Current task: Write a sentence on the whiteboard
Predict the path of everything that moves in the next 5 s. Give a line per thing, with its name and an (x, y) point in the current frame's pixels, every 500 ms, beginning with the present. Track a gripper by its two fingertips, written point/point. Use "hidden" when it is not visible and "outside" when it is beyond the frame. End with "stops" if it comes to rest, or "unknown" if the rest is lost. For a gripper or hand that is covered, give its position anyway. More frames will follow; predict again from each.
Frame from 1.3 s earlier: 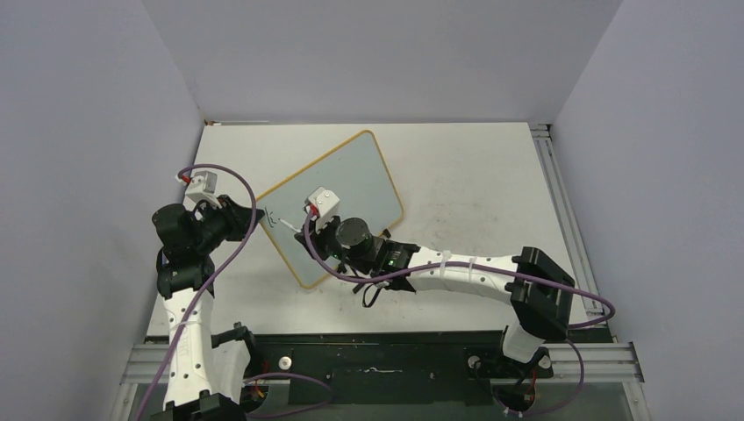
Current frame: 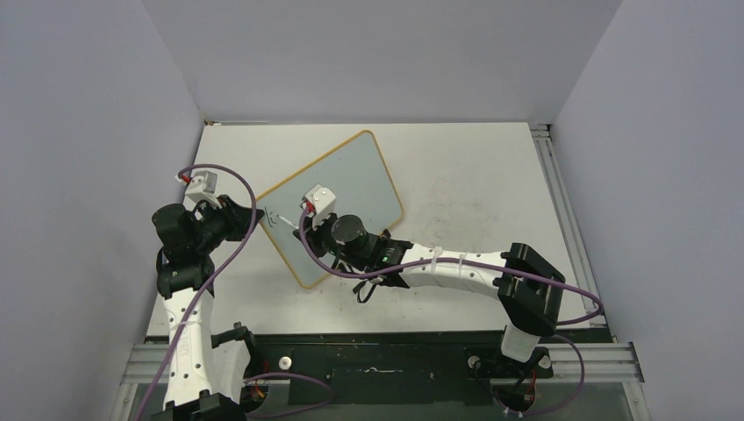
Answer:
white marker pen: (292, 228) (291, 226) (291, 225) (291, 224) (293, 230) (298, 229) (303, 225) (301, 222) (300, 219) (301, 216) (301, 212)
robot's right gripper: (296, 230)/(300, 226) (297, 228)/(301, 225) (296, 223)/(301, 220) (293, 227)/(298, 223) (297, 234)/(301, 230) (301, 233)/(305, 229) (307, 230)/(311, 226) (304, 226)/(308, 222) (303, 225)/(307, 222) (305, 222)/(309, 219) (303, 217)/(308, 213)

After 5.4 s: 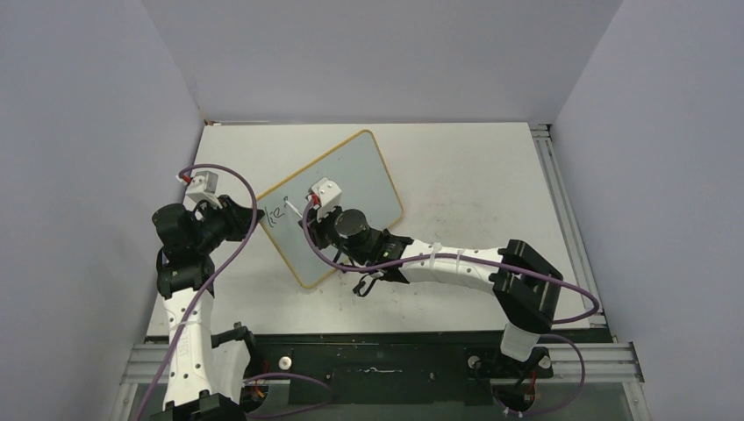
robot's right gripper: (300, 221)/(305, 218) (302, 230)/(306, 226) (307, 233)/(312, 229) (311, 229)/(315, 225) (310, 220)/(314, 217) (307, 222)/(311, 218) (307, 224)/(312, 220) (327, 259)/(331, 256) (313, 225)/(317, 221) (310, 225)/(314, 221) (307, 225)/(311, 221)

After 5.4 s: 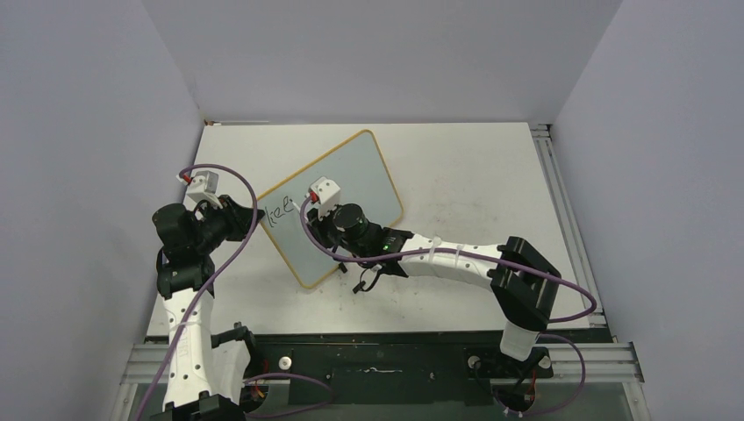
white marker pen: (305, 214) (308, 212) (312, 213) (309, 218) (307, 221) (309, 217) (322, 206) (324, 204) (322, 204) stops
robot's right gripper: (307, 224)/(312, 220) (310, 221)/(314, 218) (315, 224)/(319, 221) (312, 231)/(316, 227) (311, 233)/(315, 229) (312, 232)/(316, 229) (328, 214)/(332, 211) (330, 220)/(334, 217) (327, 219)/(331, 215) (325, 222)/(329, 219) (328, 225)/(332, 222)

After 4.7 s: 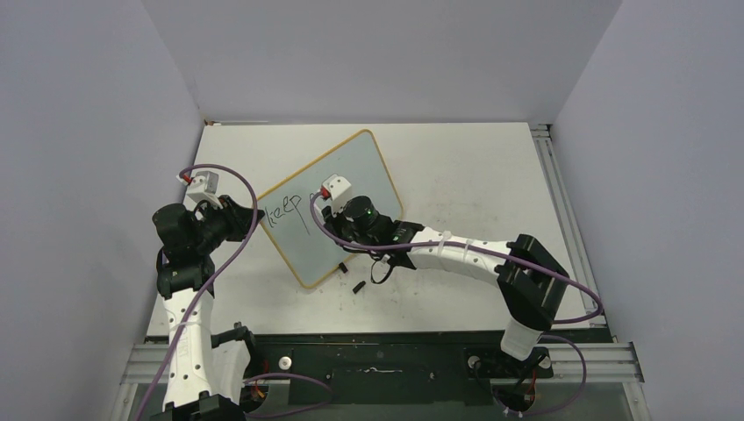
robot's right gripper: (326, 225)/(330, 222) (329, 224)/(333, 221) (330, 222)/(334, 218) (328, 220)/(332, 217) (333, 233)/(337, 230) (331, 233)/(335, 230) (334, 210)/(338, 207) (332, 214)/(336, 211) (329, 214)/(334, 211) (328, 220)/(332, 217) (332, 221)/(336, 217)

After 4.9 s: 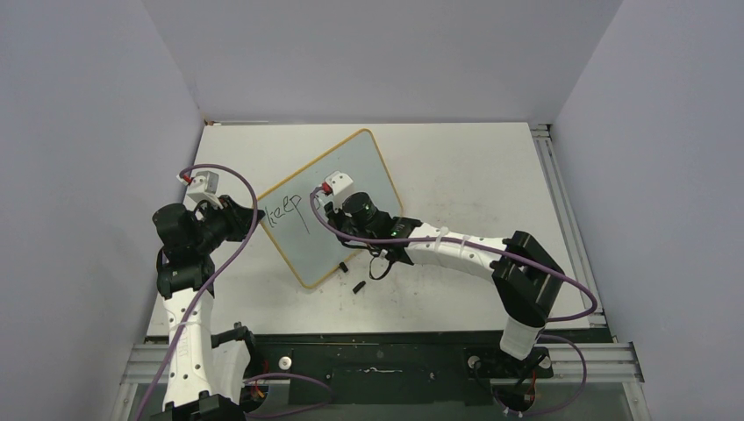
white marker pen: (323, 206) (327, 204) (327, 201) (326, 198) (325, 197) (328, 196) (334, 192) (334, 192) (331, 193) (331, 197) (330, 201)
robot's right gripper: (331, 221)/(335, 218) (334, 218)/(338, 215) (332, 214)/(336, 211) (330, 212)/(334, 209) (330, 212)/(334, 209) (331, 209)/(335, 205) (342, 208)/(346, 205) (341, 211)/(345, 207) (339, 210)/(344, 207) (338, 211)/(342, 208) (339, 219)/(343, 215)

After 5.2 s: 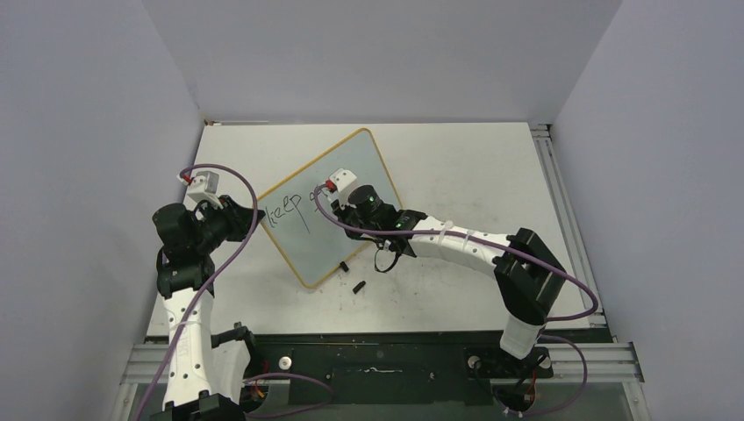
white marker pen: (330, 202) (330, 194) (331, 193) (331, 195) (333, 196) (333, 191) (332, 182) (330, 182) (333, 190) (334, 193) (340, 186)
robot's right gripper: (341, 220)/(345, 217) (340, 211)/(344, 208) (339, 212)/(343, 209) (342, 216)/(346, 213) (345, 214)/(349, 211) (345, 211)/(350, 208) (340, 192)/(345, 189) (342, 199)/(346, 196) (347, 211)/(351, 207) stops

